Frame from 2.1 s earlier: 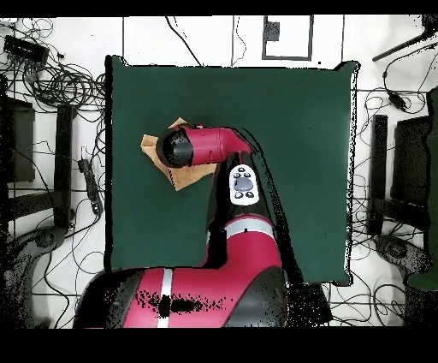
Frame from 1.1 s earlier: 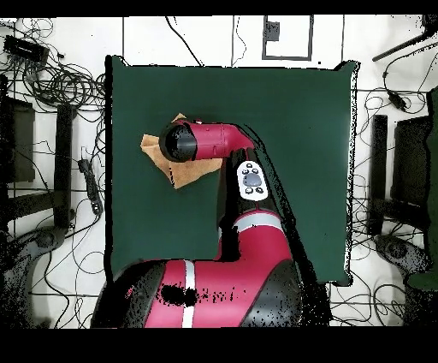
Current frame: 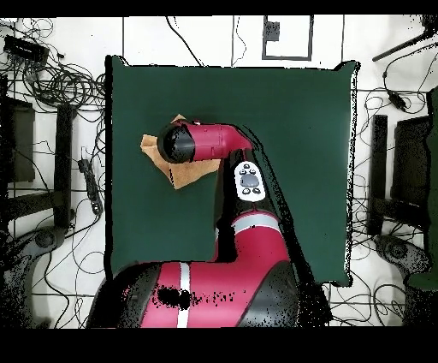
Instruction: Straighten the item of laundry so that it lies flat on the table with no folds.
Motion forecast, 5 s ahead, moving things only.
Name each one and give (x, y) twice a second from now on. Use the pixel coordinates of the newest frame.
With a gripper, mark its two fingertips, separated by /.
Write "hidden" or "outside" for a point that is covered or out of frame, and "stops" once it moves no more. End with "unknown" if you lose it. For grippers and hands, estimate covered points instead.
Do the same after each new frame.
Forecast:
orange towel: (187, 150) (187, 153) (189, 155) (190, 158) (191, 161) (192, 163) (193, 164) stops
gripper: (186, 127)/(186, 127) (185, 132)/(185, 132) (187, 139)/(187, 139) (188, 147)/(188, 147) (183, 154)/(183, 154) (185, 161)/(185, 161) (192, 163)/(192, 163) (195, 167)/(195, 167) (192, 170)/(192, 170) (194, 174)/(194, 174) (202, 176)/(202, 176)

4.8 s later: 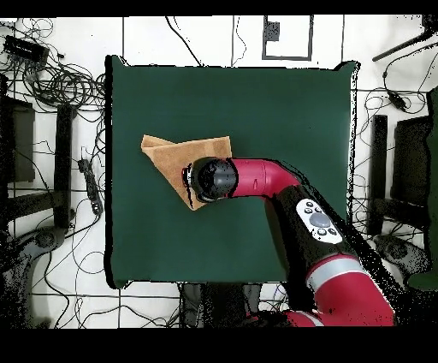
orange towel: (195, 166) (195, 166) (195, 166) (196, 167) (197, 168) (197, 168) (198, 169) (198, 170) (199, 171) stops
gripper: (197, 175)/(197, 175) (206, 176)/(206, 176) (207, 177)/(207, 177) (209, 179)/(209, 179) (218, 184)/(218, 184) (219, 185)/(219, 185) (219, 190)/(219, 190) (222, 199)/(222, 199) (224, 202)/(232, 201) (224, 203)/(238, 200) (228, 212)/(242, 208)

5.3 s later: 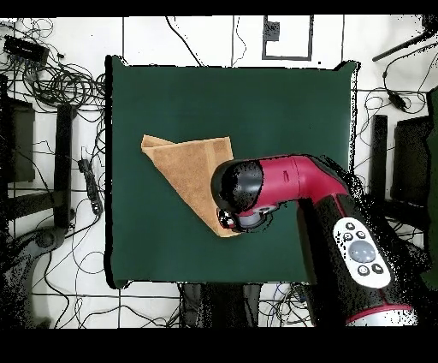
gripper: (235, 226)/(250, 222) (236, 224)/(250, 220) (227, 197)/(242, 193) (225, 172)/(239, 168) (219, 165)/(234, 161) (209, 158)/(223, 154) (208, 154)/(222, 149) (208, 151)/(221, 147) (210, 144)/(224, 140) (215, 131)/(229, 128) (219, 119)/(233, 116)

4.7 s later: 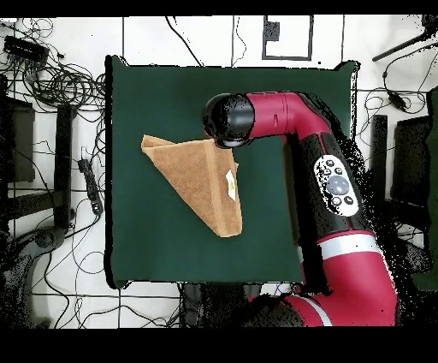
gripper: (217, 125)/(231, 122) (219, 116)/(233, 113) (215, 117)/(229, 115) (216, 122)/(230, 119) (218, 128)/(231, 125) (221, 134)/(235, 130) (225, 135)/(238, 131) (230, 136)/(243, 132) (230, 139)/(243, 136) (222, 136)/(235, 133) (214, 137)/(227, 134)

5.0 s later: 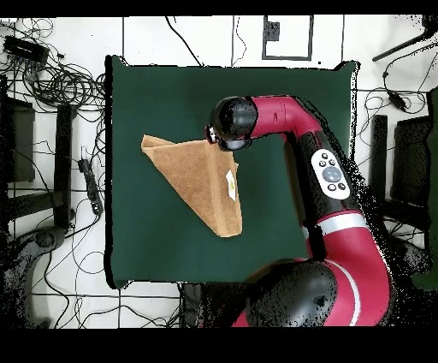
gripper: (214, 137)/(227, 134) (215, 144)/(228, 140) (218, 145)/(230, 140) (220, 141)/(232, 136) (218, 139)/(230, 134) (215, 138)/(228, 134) (213, 141)/(225, 136) (210, 151)/(222, 146) (214, 147)/(226, 142) (218, 138)/(229, 132) (217, 138)/(228, 132)

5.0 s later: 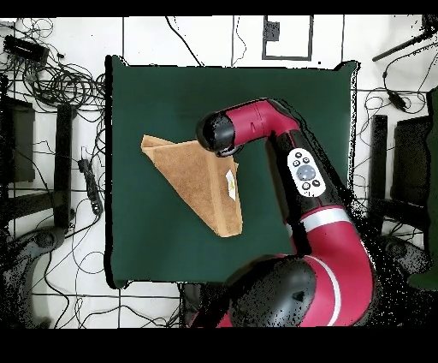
gripper: (217, 138)/(228, 132) (214, 140)/(225, 134) (212, 143)/(224, 137) (218, 137)/(230, 131) (224, 135)/(235, 128) (220, 145)/(231, 137) (224, 155)/(235, 147) (227, 151)/(238, 144) (221, 152)/(232, 146) stops

